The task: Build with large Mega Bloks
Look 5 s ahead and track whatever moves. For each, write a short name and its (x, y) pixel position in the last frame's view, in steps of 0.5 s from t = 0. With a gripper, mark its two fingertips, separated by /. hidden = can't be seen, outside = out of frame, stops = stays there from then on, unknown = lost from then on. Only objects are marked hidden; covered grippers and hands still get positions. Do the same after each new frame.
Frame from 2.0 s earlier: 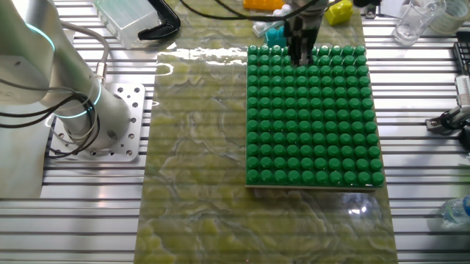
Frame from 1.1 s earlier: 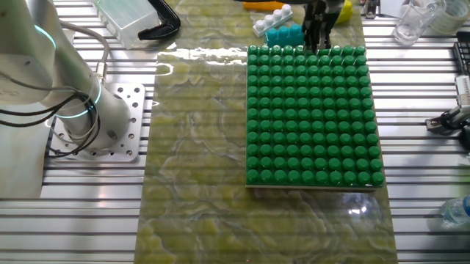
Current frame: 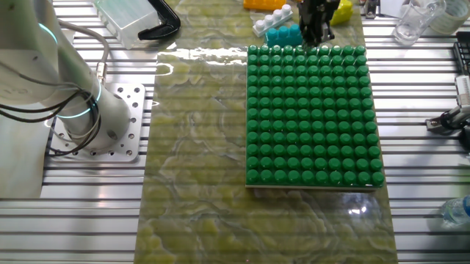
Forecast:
gripper: (307, 47)/(307, 47) (304, 31)/(304, 31) (300, 24)/(300, 24) (300, 24)/(300, 24) (301, 24)/(301, 24) (288, 17)/(288, 17) (284, 21)/(286, 26) (282, 17)/(287, 35) (286, 14)/(293, 36) (287, 21)/(292, 37) (288, 24)/(291, 38)

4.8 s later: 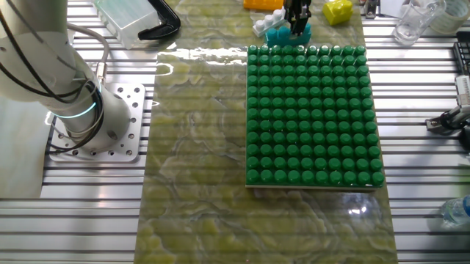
teal four-stud block: (289, 35) (289, 35) (289, 35) (289, 35) (289, 35) (289, 34) (290, 23) (295, 28) (297, 38) (297, 53) (303, 56)
gripper: (288, 21)/(292, 37) (287, 27)/(290, 38) (287, 29)/(289, 39) (284, 31)/(286, 42) (284, 32)/(286, 42) (284, 31)/(286, 38) (286, 20)/(288, 29) (289, 27)/(291, 36) (293, 37)/(295, 45) (293, 49)/(295, 57) (298, 50)/(299, 59)

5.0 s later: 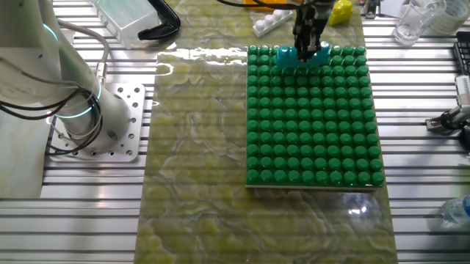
gripper: (298, 50)/(299, 59) (297, 49)/(298, 58) (295, 51)/(296, 60) (295, 50)/(296, 58) (294, 52)/(294, 61) (294, 52)/(294, 61) (293, 51)/(294, 60) (289, 52)/(291, 61) (291, 34)/(294, 53) (295, 40)/(297, 52) (295, 47)/(295, 47)

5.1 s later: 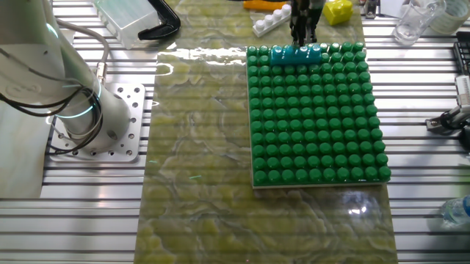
gripper: (296, 47)/(296, 47) (297, 47)/(297, 47) (297, 37)/(297, 37) (295, 25)/(295, 25) (298, 7)/(298, 7) outside outside outside outside outside outside

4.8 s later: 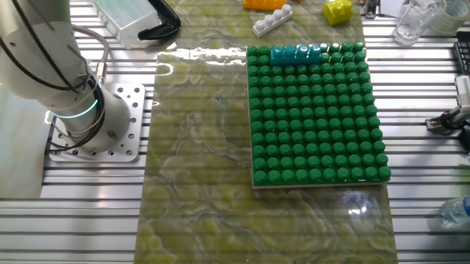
gripper: outside outside outside outside outside outside/(262, 0) outside/(262, 4) outside/(261, 6) outside/(261, 6) outside outside

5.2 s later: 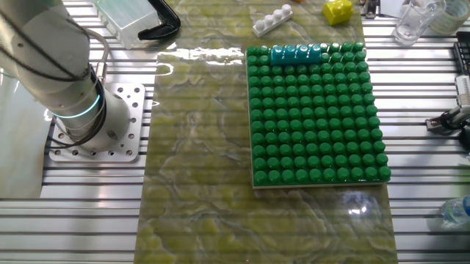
orange four-stud block: hidden (280, 1) (287, 7) (287, 7) (290, 21) (296, 39) (298, 44) stops
gripper: outside outside (280, 6)/(282, 14) (279, 5)/(280, 13) (282, 13)/(282, 21) (287, 33)/(287, 41) (290, 43)/(293, 51) stops

